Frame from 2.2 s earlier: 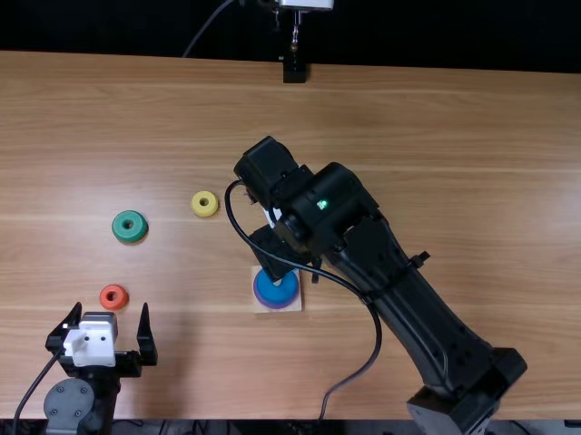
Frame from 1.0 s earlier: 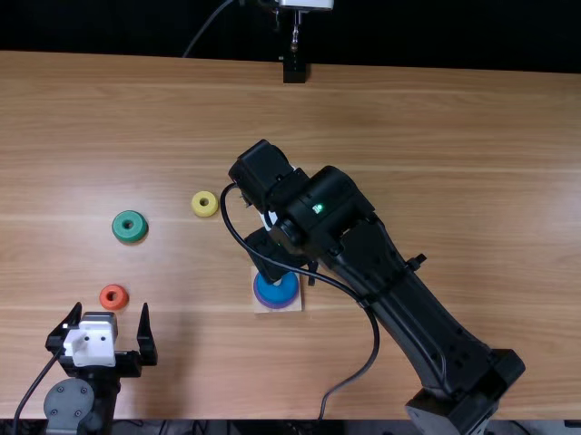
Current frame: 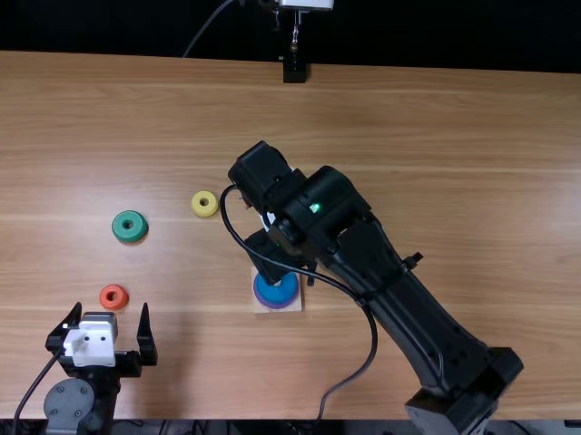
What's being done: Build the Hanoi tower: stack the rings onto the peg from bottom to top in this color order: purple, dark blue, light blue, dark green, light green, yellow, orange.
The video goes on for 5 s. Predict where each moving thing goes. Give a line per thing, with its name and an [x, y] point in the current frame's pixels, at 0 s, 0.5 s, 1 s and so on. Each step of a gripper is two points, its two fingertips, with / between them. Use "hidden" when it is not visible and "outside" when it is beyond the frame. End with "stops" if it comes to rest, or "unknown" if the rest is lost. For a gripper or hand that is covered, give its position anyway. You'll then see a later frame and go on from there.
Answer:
robot's right gripper: [263, 263]/[300, 240] [261, 266]/[298, 243] [258, 269]/[294, 245] [258, 276]/[299, 250] [232, 254]/[281, 224] [294, 211]/[350, 193] [380, 207]/[440, 205] [435, 254]/[497, 259] [432, 291]/[491, 297] [432, 295]/[491, 301] [433, 300]/[492, 306]

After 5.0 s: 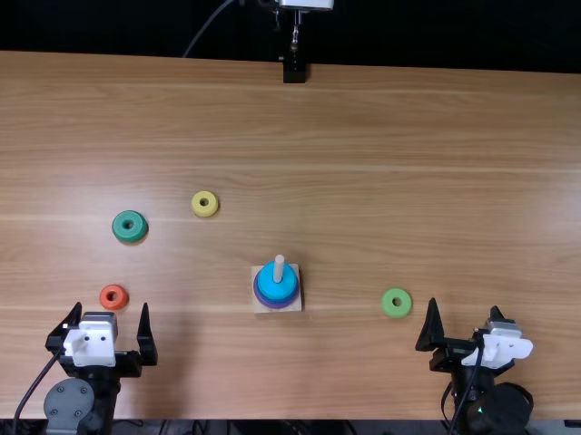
robot's left gripper: [85, 305]/[147, 306] [85, 305]/[147, 306] [85, 305]/[146, 306] [82, 305]/[144, 305] [68, 310]/[134, 309] [37, 278]/[109, 272] [70, 279]/[132, 274] [78, 249]/[136, 244] [97, 235]/[151, 233] [106, 229]/[159, 228] [108, 225]/[160, 227]

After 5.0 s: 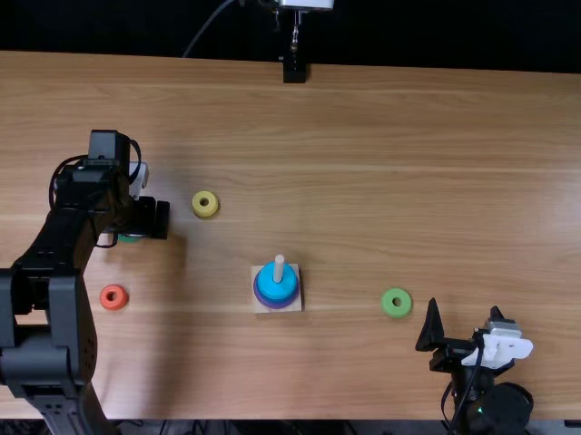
robot's left gripper: [108, 225]/[160, 227] [110, 224]/[159, 226] [117, 225]/[150, 226] [111, 222]/[146, 224] [132, 215]/[168, 219] [172, 262]/[207, 274] [209, 249]/[245, 264] [237, 244]/[272, 261] [255, 245]/[290, 262] [258, 247]/[293, 264] [265, 250]/[300, 267]

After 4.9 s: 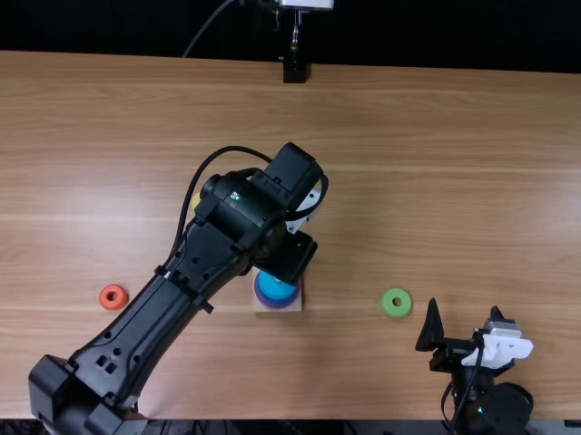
robot's left gripper: [265, 250]/[300, 267] [262, 249]/[302, 269] [252, 235]/[302, 258] [149, 200]/[210, 205] [87, 222]/[152, 219] [94, 289]/[154, 289] [99, 307]/[157, 307] [96, 303]/[155, 305] [97, 305]/[157, 309] stops

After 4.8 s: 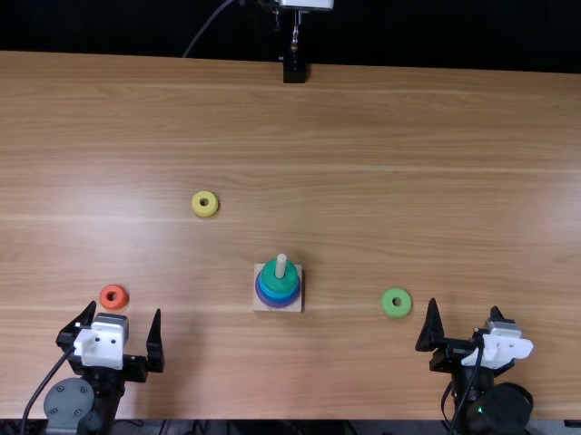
robot's right gripper: [433, 300]/[492, 306] [433, 300]/[492, 306] [434, 299]/[493, 306] [462, 279]/[530, 286] [408, 282]/[471, 277] [380, 285]/[436, 287] [369, 283]/[422, 286] [368, 287]/[420, 294] [366, 293]/[418, 300] [371, 296]/[413, 301] [378, 297]/[407, 301]

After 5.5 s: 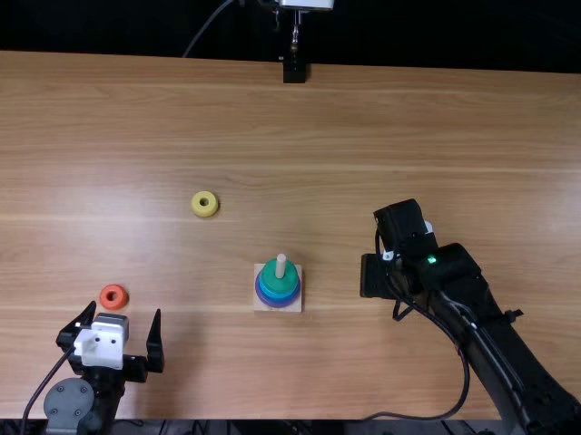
robot's right gripper: [362, 274]/[394, 275] [329, 277]/[363, 268] [287, 272]/[321, 257] [265, 258]/[299, 244] [259, 253]/[292, 239] [260, 254]/[293, 240] [262, 258]/[295, 243] [261, 263]/[294, 248] [254, 267]/[296, 248] [232, 245]/[284, 223] [306, 187]/[367, 177]

